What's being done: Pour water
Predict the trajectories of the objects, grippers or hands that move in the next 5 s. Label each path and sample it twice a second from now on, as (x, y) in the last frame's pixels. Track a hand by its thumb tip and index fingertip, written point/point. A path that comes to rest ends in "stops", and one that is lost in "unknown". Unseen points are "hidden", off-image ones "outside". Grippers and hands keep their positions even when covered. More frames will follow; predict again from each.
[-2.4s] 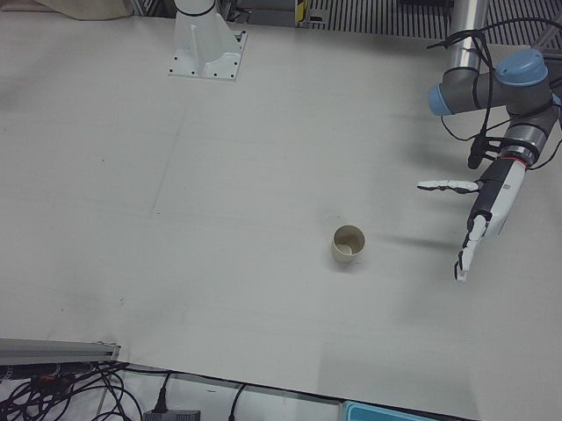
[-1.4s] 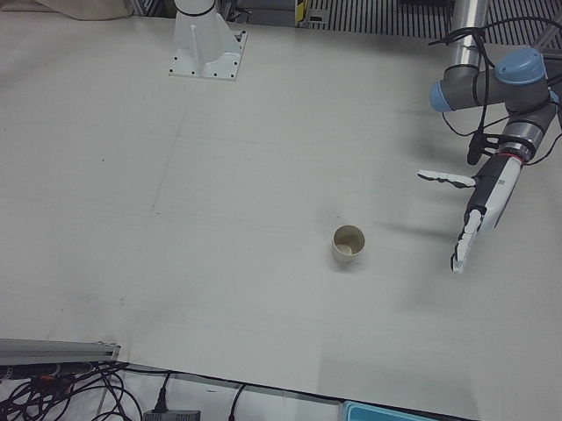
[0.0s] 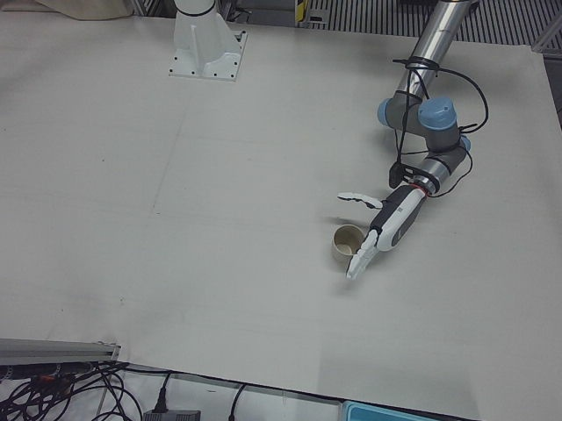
small beige cup: (348, 244) (348, 244) (348, 244) (348, 244) (348, 244) (348, 244) (347, 243) (345, 242) (339, 241) stops
right robot hand: (338, 196)/(350, 275) (342, 200)/(357, 279) (345, 204)/(365, 283) (347, 208)/(368, 286) (344, 211)/(365, 288) (342, 214)/(361, 289) (336, 214)/(353, 287) (331, 216)/(344, 284) (326, 220)/(334, 280) (323, 224)/(328, 272) (324, 228)/(331, 257)

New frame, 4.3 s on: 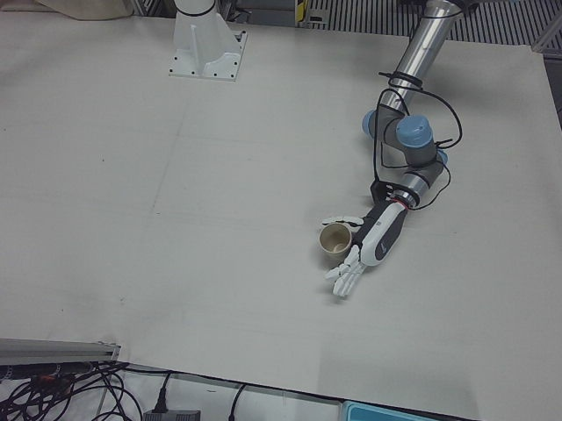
small beige cup: (335, 241) (338, 241) (337, 240) (334, 240) (326, 233) (319, 227) (314, 222) (318, 223) (322, 223) stops
right robot hand: (322, 223)/(327, 277) (323, 226)/(330, 262) (322, 228)/(330, 256) (317, 228)/(327, 256) (308, 221)/(318, 250) (299, 214)/(310, 245) (293, 208)/(305, 240) (296, 209)/(309, 241) stops

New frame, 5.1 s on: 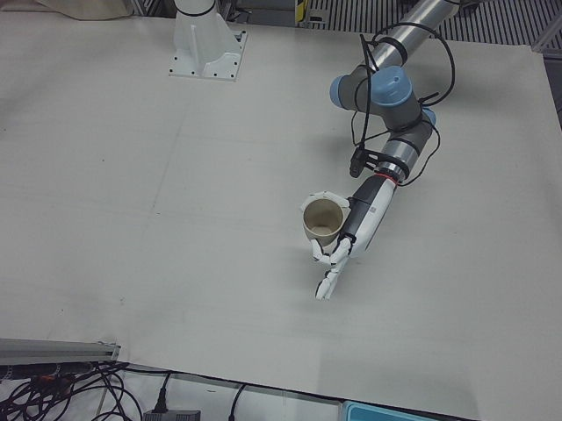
small beige cup: (323, 222) (299, 217) (230, 196) (161, 176) (113, 164) (100, 167) (95, 167) (89, 168) (120, 182) (182, 206) (245, 231)
right robot hand: (300, 208)/(313, 240) (278, 203)/(289, 235) (220, 181)/(216, 213) (161, 159)/(144, 191) (121, 147)/(94, 179) (110, 149)/(82, 181) (104, 150)/(77, 182) (99, 151)/(72, 183) (125, 164)/(103, 197) (178, 188)/(166, 223) (232, 213)/(230, 249)

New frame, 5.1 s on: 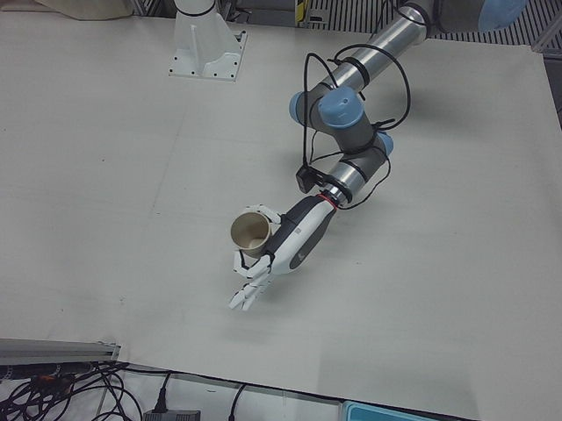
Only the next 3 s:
small beige cup: (252, 234) (298, 235) (344, 235) (378, 236) (384, 238) stops
right robot hand: (238, 216)/(237, 252) (282, 218)/(285, 251) (326, 220)/(333, 251) (358, 223)/(368, 252) (365, 224)/(375, 259) (368, 219)/(378, 274) (370, 214)/(380, 288)

